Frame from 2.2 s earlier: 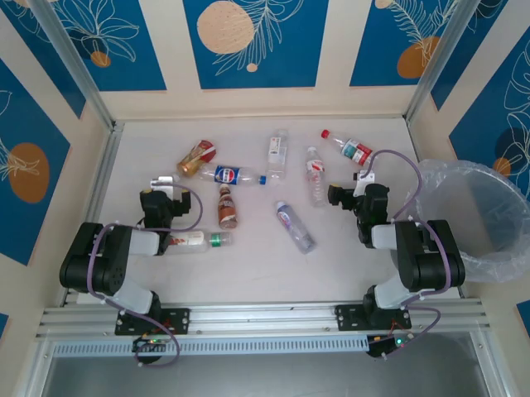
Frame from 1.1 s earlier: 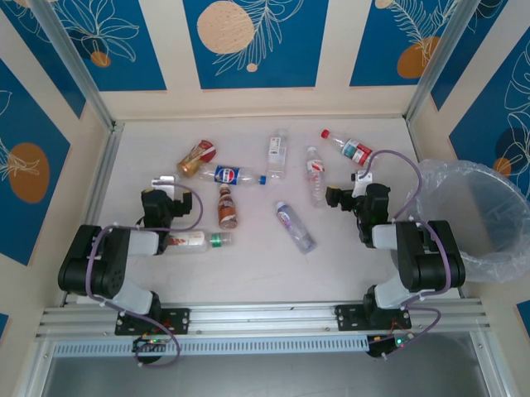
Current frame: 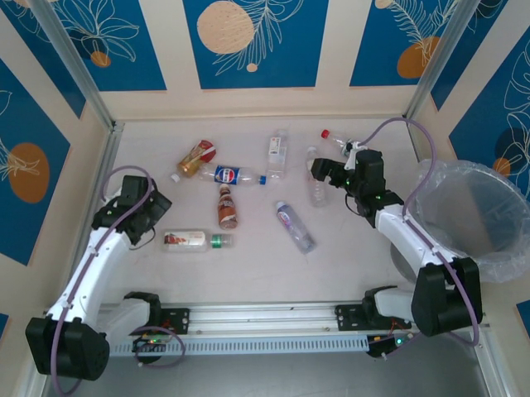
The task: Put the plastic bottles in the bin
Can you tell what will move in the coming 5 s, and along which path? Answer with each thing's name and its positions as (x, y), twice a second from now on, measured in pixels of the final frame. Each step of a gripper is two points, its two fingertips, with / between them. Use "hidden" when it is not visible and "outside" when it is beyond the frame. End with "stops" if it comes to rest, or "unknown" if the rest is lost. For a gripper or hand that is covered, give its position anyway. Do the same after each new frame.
clear bottle with green neck band: (197, 241) (197, 241) (196, 243) (196, 245) (194, 243) (192, 237) (202, 223) (224, 203) (234, 194) (235, 192) (249, 182)
robot's left gripper: (138, 229)/(159, 204) (160, 254)/(174, 224) (173, 261)/(180, 231) (172, 258)/(178, 237) (171, 251)/(178, 236) (166, 242)/(174, 228) (176, 218)/(186, 205) (209, 187)/(219, 178) (221, 179)/(230, 171) (222, 178)/(232, 170) (217, 174)/(235, 160)
robot's right gripper: (317, 163)/(342, 168) (321, 165)/(346, 172) (326, 168)/(352, 176) (326, 170)/(352, 178) (323, 173)/(349, 180) (310, 181)/(336, 184) (284, 192)/(306, 193) (252, 221)/(267, 214) (240, 225)/(250, 219) (238, 222)/(244, 218) (249, 213)/(255, 210)

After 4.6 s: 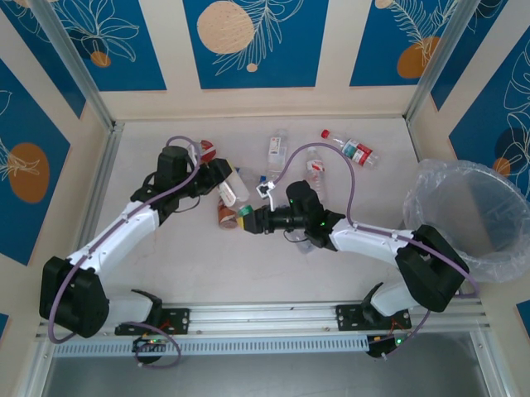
clear bottle with green neck band: (235, 191) (253, 179) (311, 131) (400, 131) (475, 148) (499, 160) hidden hidden hidden hidden hidden
robot's left gripper: (223, 177)/(232, 169) (211, 171)/(229, 158) (187, 182)/(210, 168) (194, 180)/(217, 169) (202, 181)/(224, 171) (209, 177)/(231, 167) (207, 172)/(230, 163) (201, 175)/(225, 165) (194, 184)/(217, 172) (192, 185)/(215, 172) (185, 195)/(208, 181)
robot's right gripper: (239, 221)/(244, 217) (256, 209)/(262, 207) (307, 167)/(313, 167) (378, 164)/(391, 166) (441, 179)/(457, 187) (453, 187)/(470, 198) (445, 175)/(478, 202) (391, 162)/(419, 179) (331, 162)/(357, 168) (292, 191)/(319, 192) (279, 210)/(306, 207)

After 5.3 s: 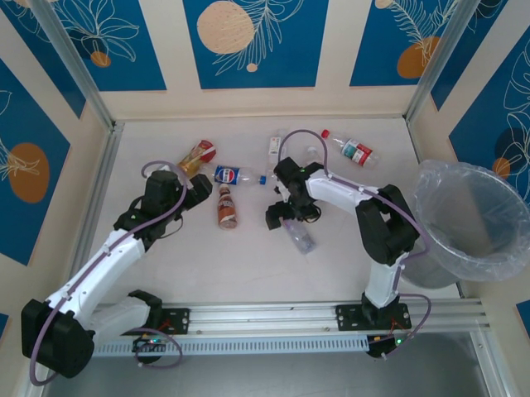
clear bottle with lavender label: (296, 227) (292, 230) (291, 230) (295, 228) (293, 229) (291, 230) (292, 228) (303, 211) (323, 192) (349, 171) (396, 159)
robot's left gripper: (182, 198)/(206, 183) (181, 200)/(205, 185) (182, 201)/(206, 186) (183, 202)/(207, 187) (182, 204)/(206, 189) (182, 205)/(206, 189) (182, 205)/(206, 189) (188, 206)/(212, 191) (195, 205)/(219, 191) (210, 203)/(234, 191) (220, 200)/(245, 191)
robot's right gripper: (276, 226)/(302, 219) (277, 231)/(303, 222) (277, 234)/(302, 224) (277, 235)/(302, 225) (277, 233)/(295, 226) (278, 234)/(292, 228) (281, 227)/(292, 222) (291, 208)/(302, 205) (311, 188)/(323, 187) (336, 162)/(349, 162) (394, 146)/(410, 149)

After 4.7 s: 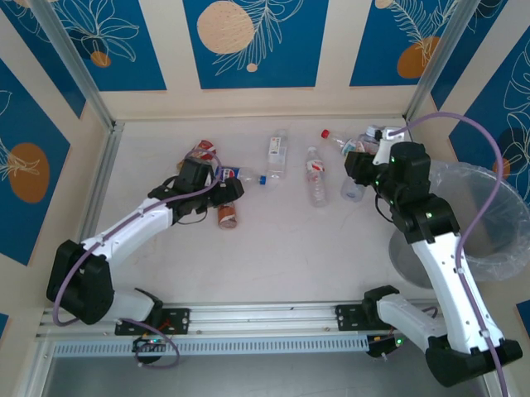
clear bottle with lavender label: (360, 164) (419, 156) (455, 151) hidden hidden (478, 227) hidden hidden hidden hidden hidden
robot's left gripper: (215, 201)/(239, 191) (224, 197)/(248, 189) (227, 192)/(251, 186) (227, 191)/(251, 185) (222, 196)/(248, 189) (218, 195)/(244, 188) (208, 202)/(236, 196) (209, 215)/(237, 210) (215, 224)/(241, 224) (218, 226)/(236, 226) (221, 225)/(237, 225)
robot's right gripper: (352, 153)/(366, 154) (415, 144)/(431, 148) (466, 156)/(482, 165) (456, 177)/(470, 187) (446, 177)/(467, 194) (443, 173)/(473, 199) (412, 157)/(444, 177) (352, 152)/(383, 158) (340, 156)/(371, 161) (315, 170)/(343, 173) (304, 177)/(329, 183)

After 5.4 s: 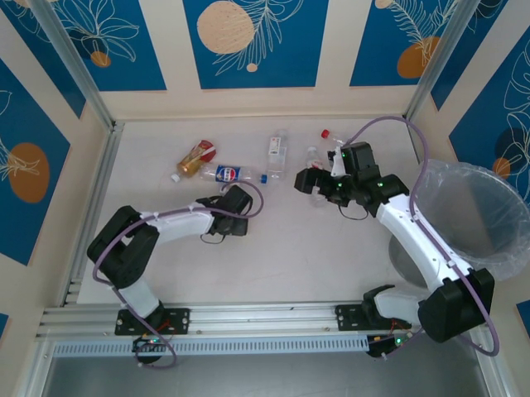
small brown coffee bottle: hidden hidden hidden (266, 205) (267, 206) (269, 206) (274, 204) (284, 201) (306, 194) (345, 182) (403, 171)
robot's left gripper: (225, 225)/(241, 226) (238, 226)/(253, 231) (251, 222)/(265, 230) (254, 222)/(267, 230) (256, 222)/(270, 230) (257, 221)/(273, 230) (246, 206)/(271, 221) (189, 209)/(220, 203) (174, 221)/(205, 210) (177, 221)/(208, 210) (180, 221)/(210, 210)
robot's right gripper: (297, 184)/(322, 192) (286, 188)/(306, 202) (274, 180)/(288, 193) (266, 180)/(277, 189) (263, 184)/(271, 190) (265, 185)/(271, 189) (273, 177)/(279, 180) (285, 174)/(291, 176) (307, 167)/(315, 168) (348, 158)/(357, 159) (414, 149)/(428, 153)

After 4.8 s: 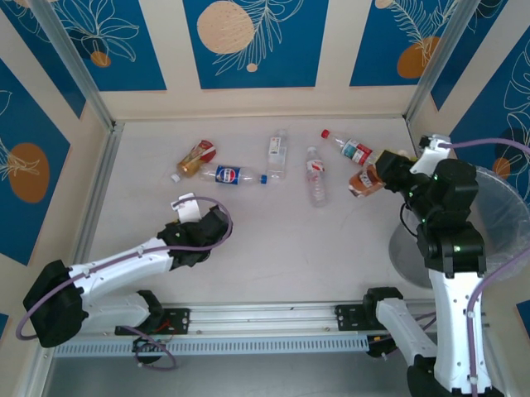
small brown coffee bottle: (374, 175) (446, 165) (463, 187) (481, 209) hidden hidden hidden hidden hidden hidden hidden
robot's left gripper: (179, 220)/(209, 209) (181, 220)/(211, 209) (184, 216)/(213, 205) (189, 214)/(217, 202) (190, 214)/(217, 203) (187, 216)/(214, 204) (185, 217)/(212, 204) (185, 218)/(210, 204) (181, 214)/(206, 199) (188, 216)/(213, 203) (190, 218)/(215, 205)
robot's right gripper: (385, 151)/(396, 154) (458, 147)/(475, 153) (476, 154)/(493, 161) (503, 181)/(517, 191) (490, 188)/(514, 210) (458, 166)/(492, 193) (415, 147)/(453, 164) (360, 140)/(396, 144) (311, 160)/(341, 159) (303, 161)/(331, 164) (307, 166)/(334, 170)

